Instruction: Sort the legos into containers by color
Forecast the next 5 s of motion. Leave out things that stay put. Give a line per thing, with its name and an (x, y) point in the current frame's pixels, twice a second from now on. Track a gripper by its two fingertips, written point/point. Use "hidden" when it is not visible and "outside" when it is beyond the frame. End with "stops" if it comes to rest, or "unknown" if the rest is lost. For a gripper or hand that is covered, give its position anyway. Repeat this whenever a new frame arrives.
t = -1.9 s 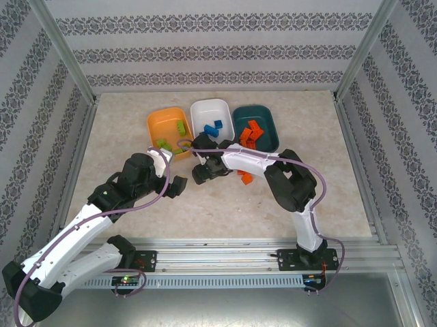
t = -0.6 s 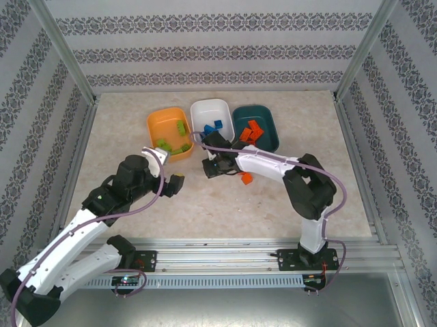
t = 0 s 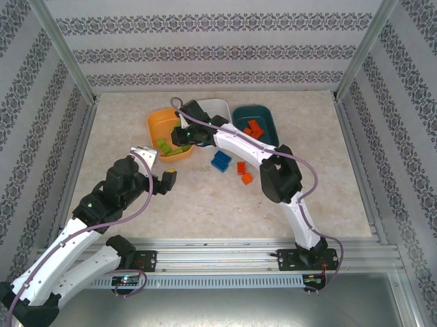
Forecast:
small red lego brick: (247, 178) (247, 178) (247, 178) (247, 178) (247, 178) hidden hidden hidden hidden hidden (268, 146)
robot's left gripper: (146, 159)/(172, 170) (146, 159)/(172, 170) (154, 161)/(178, 173) (180, 178)/(198, 190) (179, 175)/(197, 188) (179, 175)/(197, 188) stops
robot's right gripper: (175, 139)/(179, 139) (173, 134)/(186, 133) (232, 150)/(249, 149) (249, 185)/(267, 183) (237, 183)/(255, 180) (238, 180)/(251, 177) (241, 181)/(248, 179) (244, 172)/(250, 171) (250, 144)/(261, 144) (226, 158)/(240, 156) (212, 169)/(225, 165)

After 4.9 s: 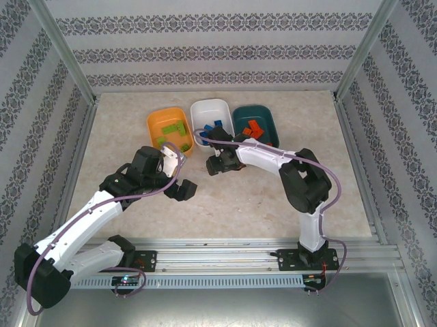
blue lego brick: hidden hidden (220, 170) (218, 155) (214, 131) hidden hidden hidden hidden (221, 135) (221, 135)
blue lego brick: hidden hidden hidden hidden (223, 154) (223, 154) (224, 155) (227, 161) (224, 157) (215, 132) (206, 125)
robot's right gripper: (213, 170)/(227, 166) (210, 165)/(223, 160) (215, 172)/(220, 169) (214, 152)/(218, 151) (209, 133)/(224, 131) (215, 153)/(233, 149) (215, 156)/(232, 151) (216, 157)/(231, 153) (222, 161)/(226, 160) (209, 124)/(220, 122) (230, 161)/(245, 159)

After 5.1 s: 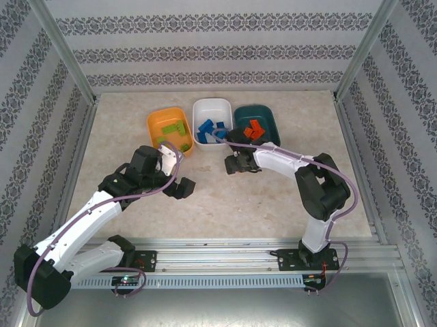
blue lego brick: (206, 126) (210, 137) stops
robot's left gripper: (173, 171)/(193, 183) (173, 171)/(193, 183) (173, 171)/(193, 183) (173, 171)/(193, 183) (172, 170)/(192, 182) (150, 166)/(175, 171) (127, 170)/(151, 165) (117, 168)/(141, 162) (119, 160)/(142, 157) (128, 154)/(151, 154) (133, 152)/(156, 154)
robot's right gripper: (232, 167)/(247, 164) (231, 169)/(246, 166) (233, 165)/(236, 164) (248, 132)/(254, 132) (262, 138)/(281, 140) (289, 161)/(310, 164) (288, 148)/(308, 149) (284, 147)/(304, 147) stops

